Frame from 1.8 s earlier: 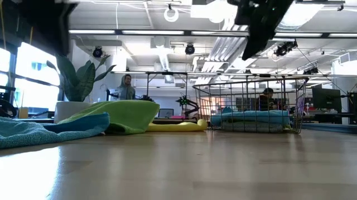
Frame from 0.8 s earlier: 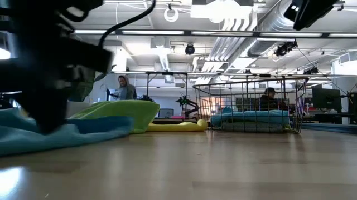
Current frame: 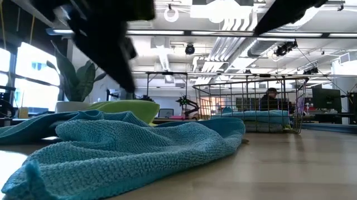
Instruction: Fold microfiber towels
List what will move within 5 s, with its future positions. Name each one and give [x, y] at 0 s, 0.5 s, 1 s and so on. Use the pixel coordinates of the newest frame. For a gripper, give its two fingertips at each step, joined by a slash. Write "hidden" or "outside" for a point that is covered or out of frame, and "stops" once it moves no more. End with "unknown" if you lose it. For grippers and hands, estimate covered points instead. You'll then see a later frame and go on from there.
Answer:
blue microfiber towel: [114, 149] [114, 149] [114, 149] [115, 149] [122, 146] [142, 140] [157, 132] [163, 126] [167, 125] [171, 124] [173, 123]
robot's left gripper: [130, 91]/[130, 91] [85, 88]/[80, 87] [87, 88]/[80, 85] [71, 89]/[59, 85] [72, 90]/[60, 87] [144, 60]/[145, 61] [192, 49]/[196, 49] [185, 68]/[188, 71] [134, 98]/[134, 104] [73, 112]/[67, 119] [39, 114]/[25, 121]
robot's right gripper: [255, 32]/[253, 35] [226, 80]/[225, 80] [228, 115]/[220, 114] [255, 135]/[243, 135] [239, 134]/[238, 134] [238, 98]/[238, 98] [227, 54]/[227, 54] [231, 43]/[231, 43] [238, 32]/[238, 32] stops

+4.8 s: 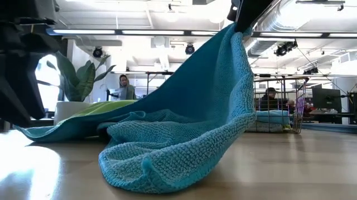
blue microfiber towel: [173, 123] [173, 123] [173, 123] [173, 122] [173, 122] [198, 97] [196, 77] [187, 71] [186, 66] [189, 60] [195, 70]
robot's left gripper: [41, 116]/[30, 122] [38, 127]/[16, 141] [59, 127]/[45, 143] [49, 128]/[41, 138] [43, 132]/[43, 132] [69, 33]/[69, 33] outside outside outside outside outside
robot's right gripper: [239, 34]/[239, 34] [239, 34]/[239, 34] [238, 33]/[238, 33] [238, 33]/[238, 33] [236, 35]/[236, 35] [249, 17]/[249, 17] [242, 3]/[242, 3] [255, 8]/[255, 8] [256, 10]/[256, 10] outside outside

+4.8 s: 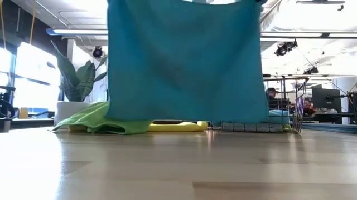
blue microfiber towel: [186, 61] [197, 83] [173, 102] [174, 109] [180, 119] [184, 127] [183, 127] [183, 130] [184, 134] stops
robot's left gripper: outside [76, 18]/[76, 18] outside outside [73, 93]/[73, 93] [94, 93]/[94, 93] [98, 98]/[98, 98] [87, 108]/[86, 108] [86, 98]/[82, 103] [90, 87]/[86, 93] [85, 122]/[78, 127]
robot's right gripper: [257, 2]/[257, 2] [356, 50]/[356, 50] outside outside [292, 92]/[292, 92] [277, 97]/[277, 97] [264, 104]/[264, 104] [271, 116]/[271, 116] [289, 112]/[283, 111] [324, 102]/[315, 101] [352, 102]/[342, 96]

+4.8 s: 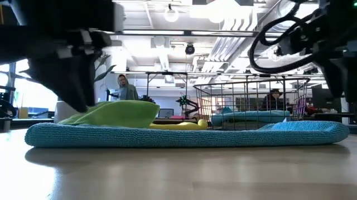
blue microfiber towel: [185, 136] [184, 137] [184, 139] [183, 140] [183, 140] [200, 140] [230, 136] [243, 130] [216, 128] [169, 123] [149, 126]
robot's left gripper: [89, 103]/[82, 108] [72, 143]/[66, 146] [63, 157]/[59, 158] [73, 156]/[68, 157] [74, 156]/[69, 157] [85, 126]/[81, 127] [110, 12]/[107, 5] outside outside outside outside
robot's right gripper: [349, 102]/[336, 97] [354, 109]/[350, 109] [334, 123]/[339, 131] [333, 137]/[339, 144] [332, 142]/[334, 144] [351, 142]/[351, 142] outside [295, 83]/[295, 83] [200, 90]/[200, 90] [157, 74]/[157, 74] [115, 69]/[115, 69]

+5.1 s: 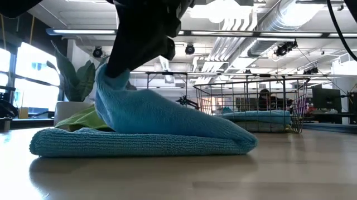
blue microfiber towel: [146, 127] [143, 130] [140, 134] [139, 135] [139, 135] [139, 135] [139, 135] [139, 135] [167, 136] [195, 136] [204, 137]
robot's left gripper: outside outside [43, 76]/[41, 74] [66, 119]/[66, 109] [72, 123]/[81, 105] [43, 128]/[53, 104] [19, 142]/[37, 122] [33, 142]/[60, 116] [89, 150]/[115, 124] [123, 152]/[142, 135] [137, 145]/[141, 141]
robot's right gripper: [113, 75]/[114, 76] [161, 53]/[160, 66] [237, 96]/[226, 95] [253, 75]/[246, 78] [239, 70]/[234, 77] [242, 75]/[236, 81] stops

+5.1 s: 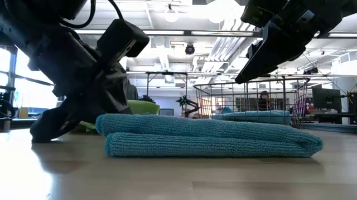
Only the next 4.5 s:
blue microfiber towel: [205, 137] [234, 136] [240, 135] [241, 133] [242, 129] [239, 130] [235, 132] [237, 134] [234, 136] [231, 135]
robot's left gripper: [139, 143]/[141, 142] [163, 123]/[163, 123] [176, 114]/[177, 114] [183, 105]/[183, 105] [191, 97]/[191, 97] [195, 94]/[195, 94] [167, 124]/[167, 124] [176, 116]/[176, 116] [178, 112]/[178, 112] [169, 109]/[169, 109]
robot's right gripper: [242, 76]/[237, 82] [242, 76]/[237, 82] [242, 76]/[237, 81] [230, 79]/[228, 83] [214, 71]/[206, 82] [218, 107]/[204, 119] [211, 124]/[200, 138] [224, 124]/[206, 144] [217, 141]/[209, 148] [224, 148]/[224, 148]

